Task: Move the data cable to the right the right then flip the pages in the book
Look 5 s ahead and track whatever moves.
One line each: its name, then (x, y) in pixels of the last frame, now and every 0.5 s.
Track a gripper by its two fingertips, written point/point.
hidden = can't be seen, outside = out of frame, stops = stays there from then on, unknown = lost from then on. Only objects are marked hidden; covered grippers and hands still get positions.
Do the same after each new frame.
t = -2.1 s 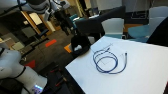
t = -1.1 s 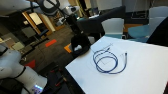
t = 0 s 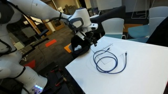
blue coiled data cable: (108, 62) (108, 62) (108, 63) (108, 62) (108, 62) (108, 64) (107, 70) (104, 78) stops
gripper: (96, 46)/(91, 43) (96, 50)/(92, 46) (98, 54)/(95, 50) (101, 57)/(99, 53) (102, 58)/(101, 54) (103, 57)/(102, 56) (104, 60)/(104, 60) (102, 66)/(102, 66) (101, 68)/(103, 66) (102, 61)/(103, 56) (102, 47)/(100, 43)

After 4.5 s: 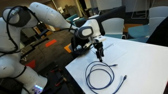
gripper: (102, 62)/(103, 57) (102, 48)/(100, 44) (98, 41)/(96, 38) (99, 39)/(97, 36) (100, 36)/(98, 32) (98, 39)/(96, 37) (98, 43)/(95, 41) (99, 45)/(97, 43) stops

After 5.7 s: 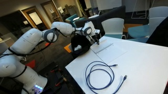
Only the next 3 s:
white spiral notebook: (108, 50) (108, 49) (111, 49) (111, 49) (112, 50) (110, 50) (109, 51)
gripper: (99, 44)/(98, 44) (100, 42)/(100, 42) (103, 40)/(103, 40) (105, 42)/(104, 42) (107, 46)/(107, 46) (108, 48)/(107, 48) (110, 50)/(109, 48)

